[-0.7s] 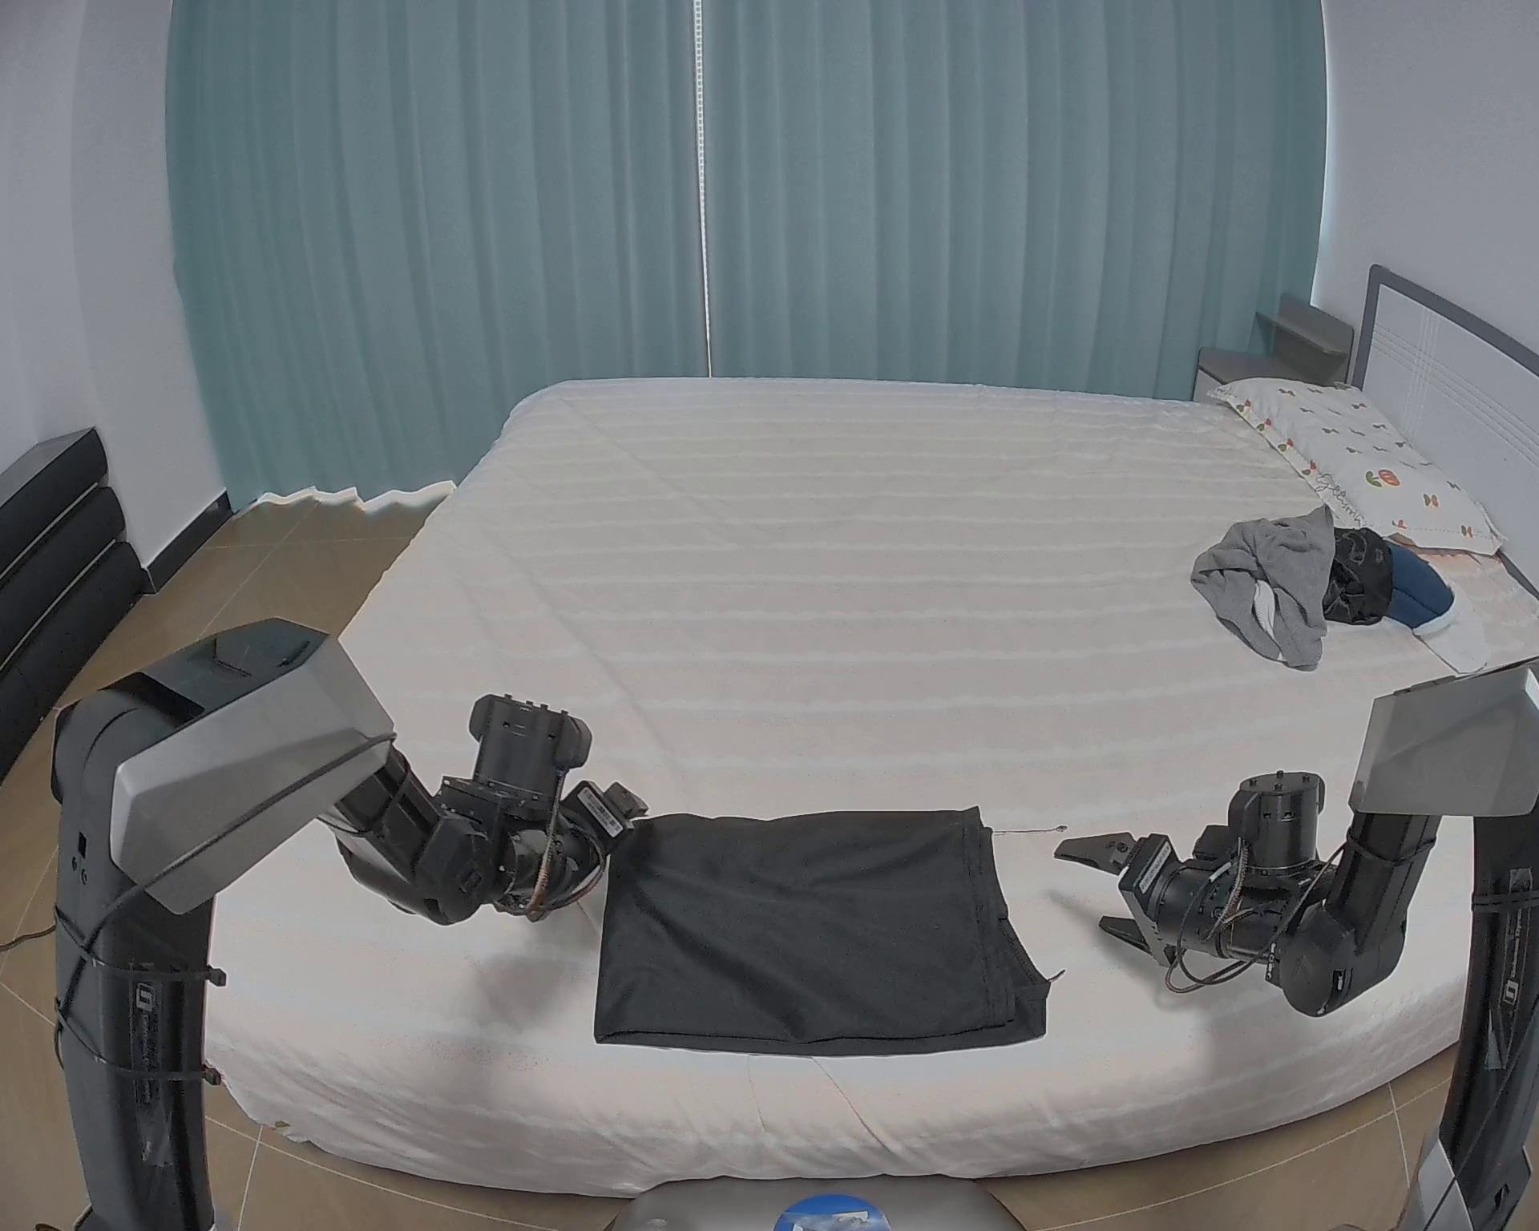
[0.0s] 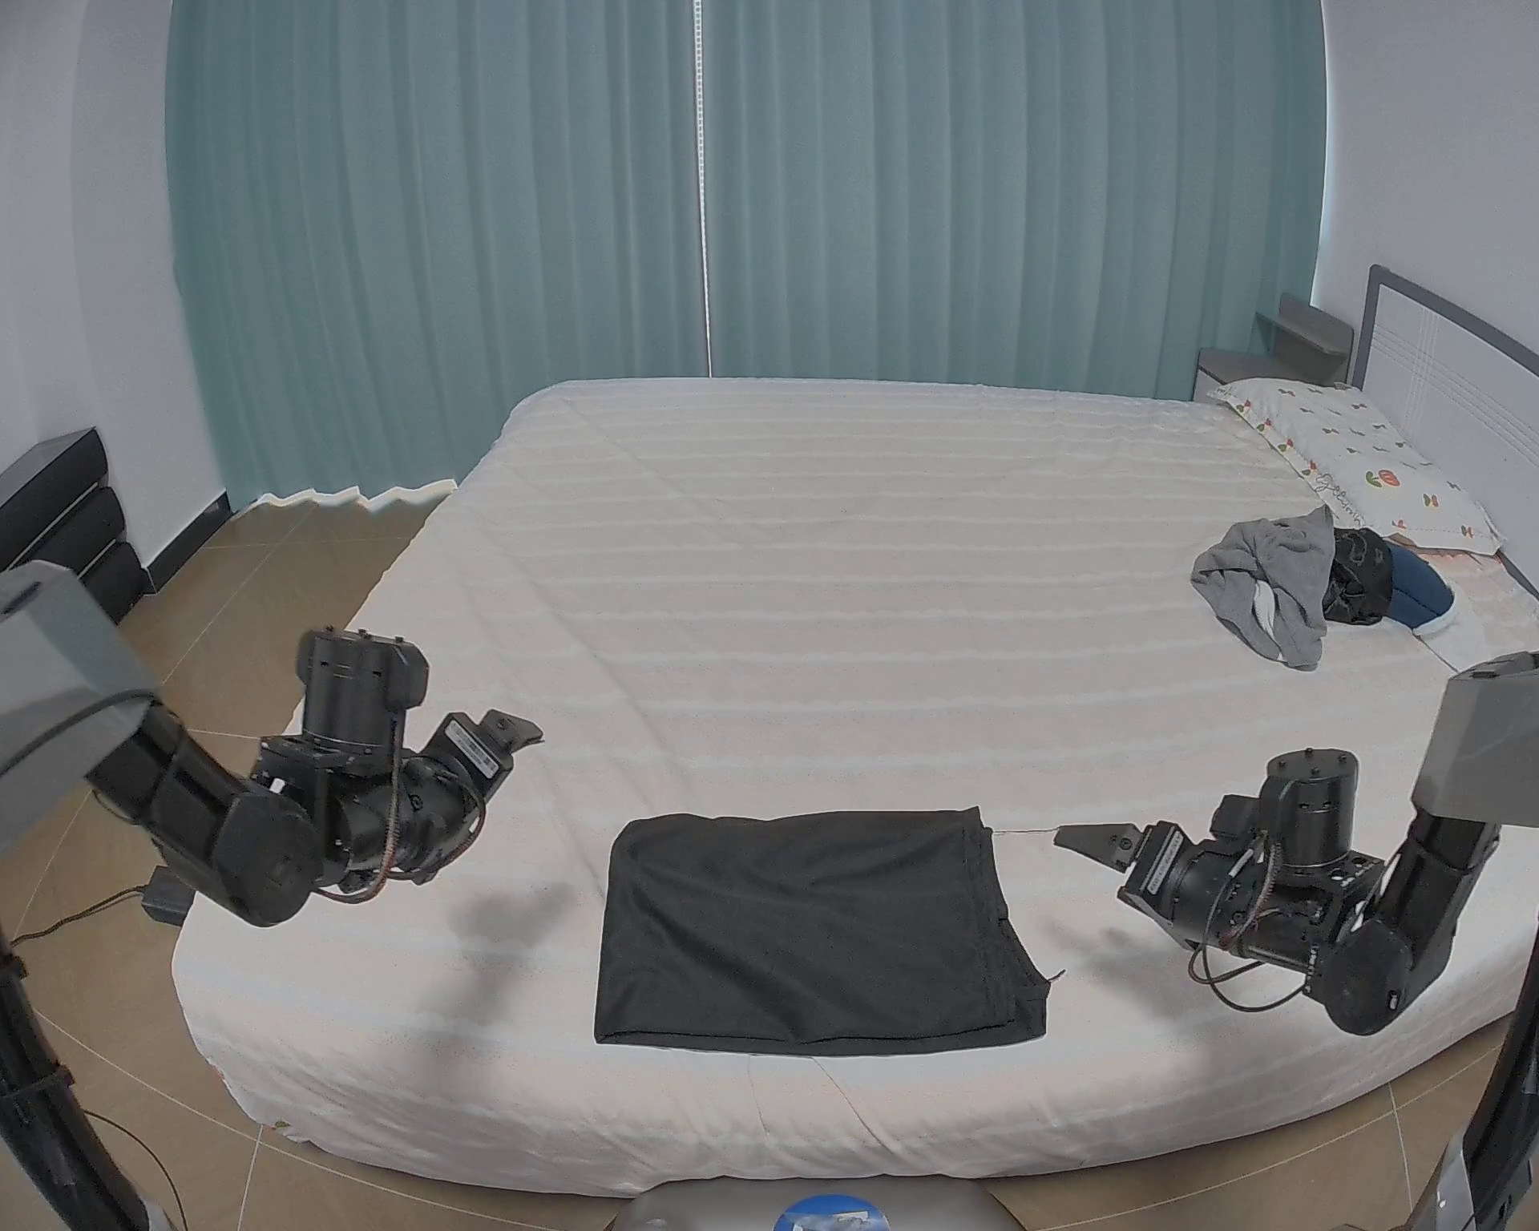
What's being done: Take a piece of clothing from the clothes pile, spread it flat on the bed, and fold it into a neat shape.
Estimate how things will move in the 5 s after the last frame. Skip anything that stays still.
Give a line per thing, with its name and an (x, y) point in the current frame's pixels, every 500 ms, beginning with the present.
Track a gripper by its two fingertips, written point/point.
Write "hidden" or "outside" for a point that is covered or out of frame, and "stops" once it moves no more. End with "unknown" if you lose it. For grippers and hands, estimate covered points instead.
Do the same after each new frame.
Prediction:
robot's left gripper: (457, 822)/(525, 728) (302, 725)/(367, 613) (68, 759)/(118, 690) outside outside outside outside/(10, 955) outside/(99, 1016) (51, 1008)/(161, 1066) (56, 1013)/(158, 1063) (30, 1003)/(140, 1051)
robot's right gripper: (1073, 820)/(1133, 876) (1225, 767)/(1292, 791) (1351, 827)/(1415, 816) (1426, 934)/(1493, 878) (1474, 1020)/outside (1494, 1037)/outside (1461, 1030)/outside (1440, 1046)/(1528, 961) (1438, 1043)/(1521, 981) stops

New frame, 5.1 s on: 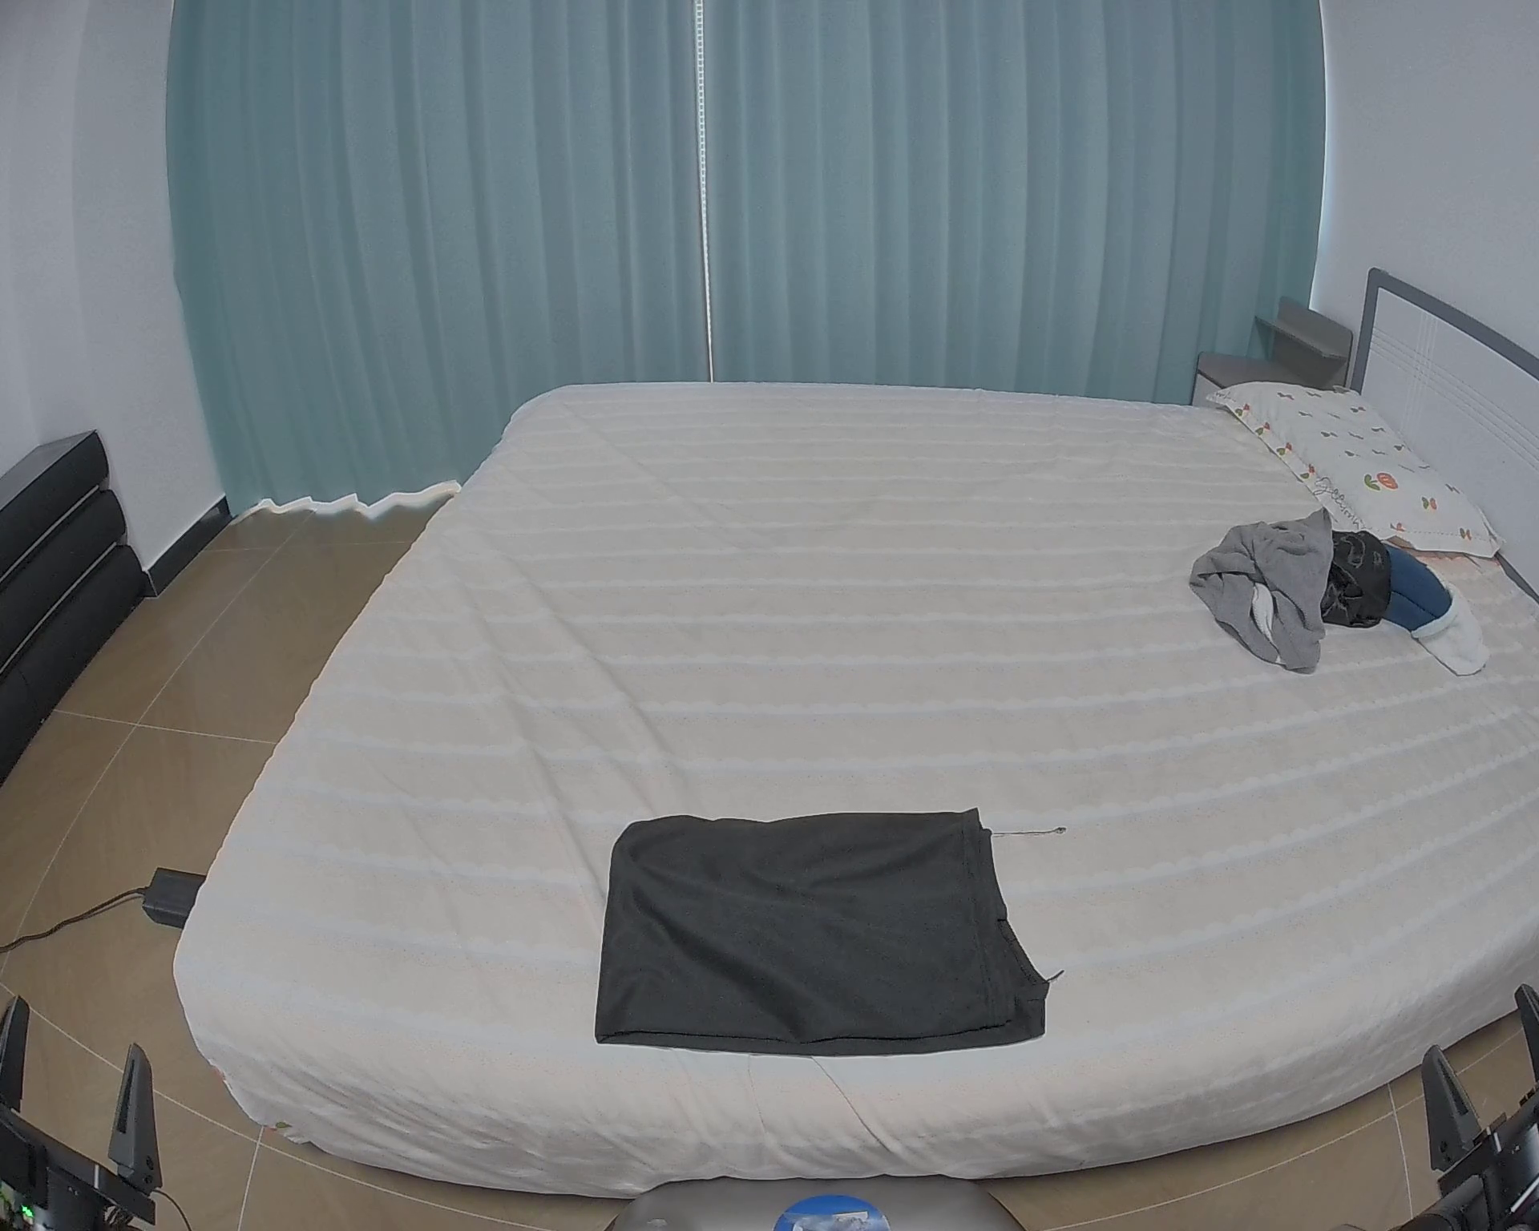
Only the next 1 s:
robot's left gripper: (30, 1003)/(141, 1051) (83, 1026)/(194, 1094) (81, 1027)/(191, 1091)

